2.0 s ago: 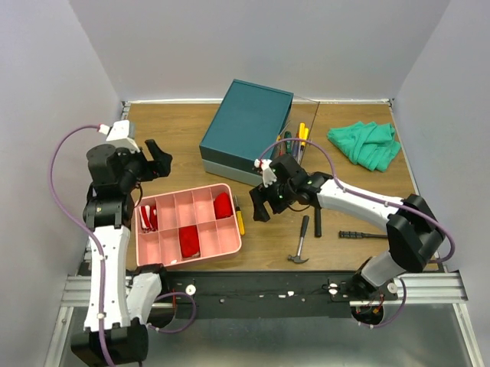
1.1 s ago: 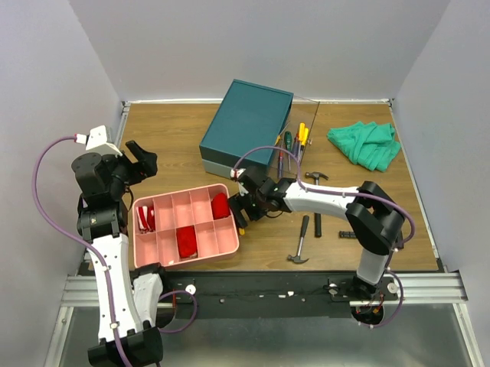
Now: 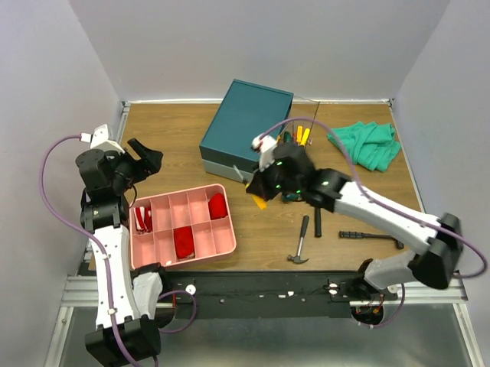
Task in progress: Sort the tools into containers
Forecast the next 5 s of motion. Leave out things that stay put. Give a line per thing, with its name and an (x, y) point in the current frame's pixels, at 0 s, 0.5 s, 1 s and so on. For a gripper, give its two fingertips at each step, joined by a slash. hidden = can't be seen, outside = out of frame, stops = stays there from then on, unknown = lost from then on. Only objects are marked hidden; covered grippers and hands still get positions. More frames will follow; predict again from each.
yellow-handled screwdriver: (253, 191) (281, 144) (290, 149) (291, 153) (291, 153) (291, 153) (291, 153) (291, 153) hidden hidden (291, 156)
stubby green screwdriver: (292, 196) (292, 196) (292, 196) (292, 196) hidden hidden hidden hidden hidden hidden (282, 131)
robot's left gripper: (141, 160)/(160, 152) (151, 155)/(170, 149) (152, 145)/(171, 140) (155, 149)/(174, 145) (157, 160)/(176, 156) (158, 160)/(176, 157) (158, 158)/(176, 155) (157, 159)/(176, 155) (157, 159)/(175, 156) (172, 149)/(192, 153) (177, 128)/(197, 135)
robot's right gripper: (250, 188)/(250, 188) (283, 131)/(283, 131) (282, 145)/(297, 133) (290, 227)/(284, 208) (286, 218)/(278, 198) (287, 209)/(279, 190) (296, 209)/(290, 194) (295, 207)/(293, 201) (261, 201)/(259, 193) (280, 135)/(283, 129) (288, 128)/(293, 123)

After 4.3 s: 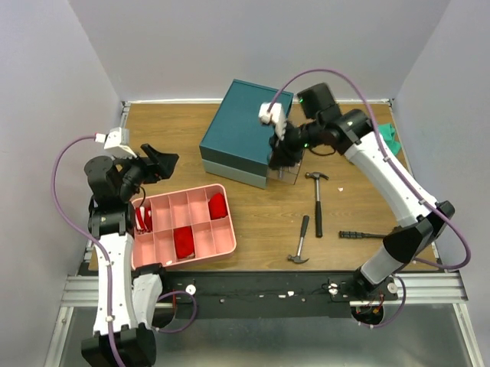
yellow-handled screwdriver: hidden (291, 153) (291, 160) (292, 164) (292, 164) (292, 164) hidden hidden hidden hidden hidden
stubby green screwdriver: hidden (283, 126) (281, 138) (280, 143) (280, 143) (280, 143) hidden hidden hidden hidden hidden
clear drawer with screwdrivers: (293, 141) (293, 141) (293, 141) (293, 141) (293, 141) (289, 141) (280, 138) (271, 136) (267, 135) (270, 137) (273, 138)
clear smoky drawer: hidden hidden hidden hidden hidden hidden hidden (263, 147) (263, 147) (268, 149) (288, 155)
robot's left gripper: (158, 157)/(177, 154) (172, 134)/(192, 141) (182, 124)/(202, 131) (187, 127)/(207, 134) (191, 119)/(210, 123) (194, 121)/(212, 124) (202, 124)/(220, 127) (202, 118)/(220, 121) (208, 111)/(226, 115) (209, 115)/(228, 119) (209, 117)/(227, 120)
robot's right gripper: (269, 163)/(271, 156) (281, 127)/(284, 122) (284, 122)/(294, 113) (318, 135)/(331, 133) (321, 144)/(323, 144) (309, 144)/(310, 145) (282, 144)/(284, 144) (280, 145)/(287, 147) (279, 147)/(287, 149) (285, 148)/(294, 149) (309, 156)/(319, 157)

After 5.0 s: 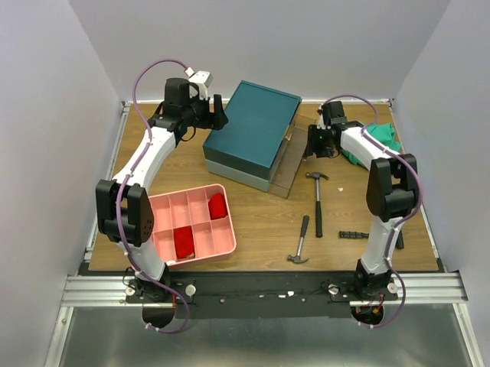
long claw hammer: (318, 202) (319, 203) (319, 203) (319, 203) (322, 202) (325, 188) (314, 147) (298, 147) (292, 156) stops
robot's left gripper: (208, 116)/(227, 120) (210, 116)/(228, 119) (209, 115)/(228, 118) (206, 125)/(226, 128) (202, 124)/(222, 126) (201, 112)/(221, 114) (205, 104)/(225, 107) (212, 107)/(232, 112) stops
robot's right gripper: (307, 156)/(317, 157) (317, 158)/(330, 158) (322, 177)/(334, 178) (319, 189)/(329, 190) (321, 185)/(325, 186) (332, 174)/(332, 174) (320, 117)/(320, 117) (302, 129)/(303, 130) (312, 125)/(324, 128) (367, 193)/(374, 181) (377, 227)/(378, 212)

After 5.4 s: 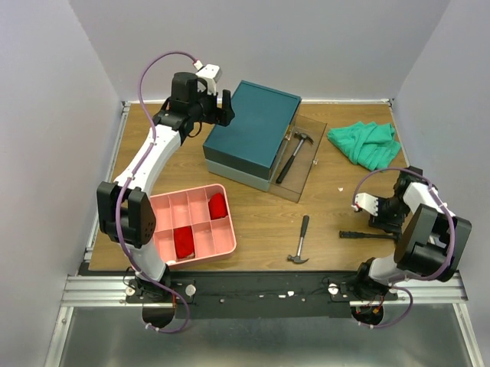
black mallet: (375, 236) (375, 236) (375, 235) (371, 209) (348, 124) (317, 128) (299, 153) stops
robot's left gripper: (212, 109)/(233, 114) (213, 108)/(233, 114) (215, 110)/(235, 116) (215, 110)/(236, 116) (215, 109)/(236, 116) (208, 110)/(230, 120) (207, 111)/(229, 120) (207, 111)/(229, 121) (207, 116)/(228, 125) (201, 122)/(223, 130) (197, 130)/(219, 136)
robot's right gripper: (386, 231)/(387, 216) (388, 225)/(388, 210) (384, 240)/(382, 225) (383, 225)/(383, 225) (352, 125)/(352, 125) (304, 130)/(304, 130) (298, 146)/(304, 154) (314, 165)/(318, 157) (308, 224)/(299, 214) (308, 246)/(298, 240) (300, 254)/(294, 251)

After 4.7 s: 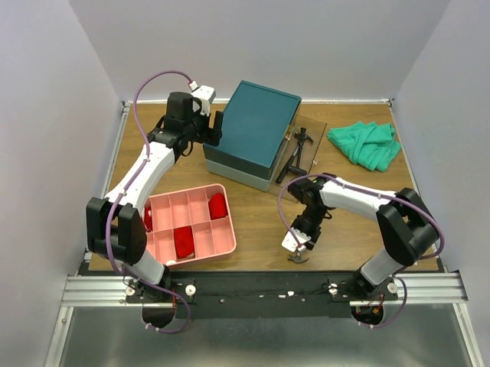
clear smoky drawer: (296, 158) (296, 158) (296, 158) (296, 158) (296, 158) (296, 158) (296, 158) (295, 158) (283, 153) (274, 151) (269, 149)
black mallet: (299, 154) (299, 154) hidden (299, 154) (299, 154) (299, 154) (299, 154) (297, 154) (288, 151) hidden hidden
short claw hammer: (301, 242) (301, 242) (276, 180) (314, 138) (303, 146) (295, 154) (295, 154) (293, 153) (283, 151) hidden hidden
robot's left gripper: (199, 127)/(221, 134) (195, 129)/(217, 135) (193, 117)/(217, 122) (198, 108)/(221, 114) (194, 106)/(216, 113) (198, 103)/(220, 107) (188, 106)/(210, 109) (191, 116)/(212, 118) (196, 118)/(215, 120) (196, 118)/(216, 120) (188, 96)/(211, 97)
robot's right gripper: (303, 247)/(293, 241) (298, 254)/(298, 254) (268, 188)/(268, 188) (309, 124)/(309, 124) (293, 134)/(300, 139) (319, 127)/(329, 131) (329, 149)/(329, 149) (319, 154)/(319, 154) (291, 150)/(291, 150) (283, 149)/(286, 150) (311, 121)/(332, 127)

